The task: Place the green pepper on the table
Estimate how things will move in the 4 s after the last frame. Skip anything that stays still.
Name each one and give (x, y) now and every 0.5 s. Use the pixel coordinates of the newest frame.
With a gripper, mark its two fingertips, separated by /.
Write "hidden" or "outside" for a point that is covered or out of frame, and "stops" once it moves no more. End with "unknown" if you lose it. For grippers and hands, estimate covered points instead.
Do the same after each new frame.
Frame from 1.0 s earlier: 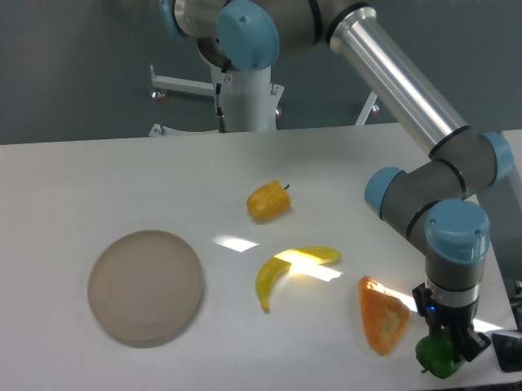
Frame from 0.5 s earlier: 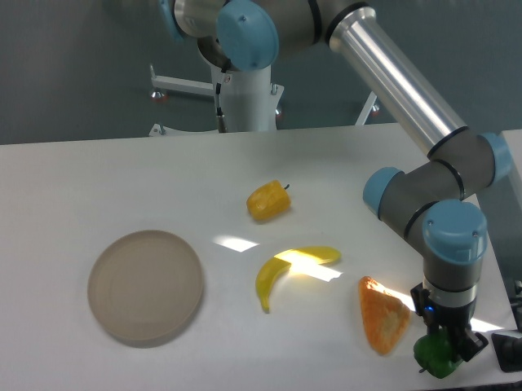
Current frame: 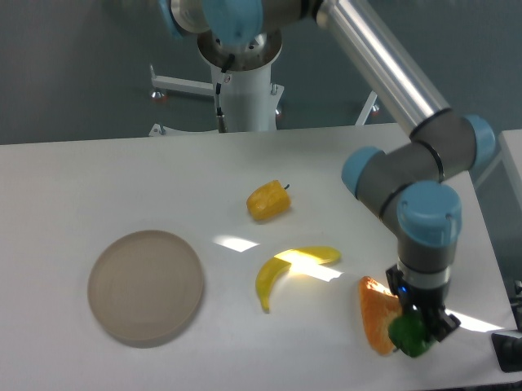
green bell pepper: (412, 334) (367, 277) (355, 230) (361, 208) stops
gripper: (429, 338)/(414, 323) (383, 279)/(370, 264) (361, 229)/(351, 216) (376, 206)/(368, 192) (374, 206)/(364, 194) (373, 207)/(363, 194) (373, 208)/(362, 194) (374, 210)/(360, 192) (386, 212)/(362, 182)

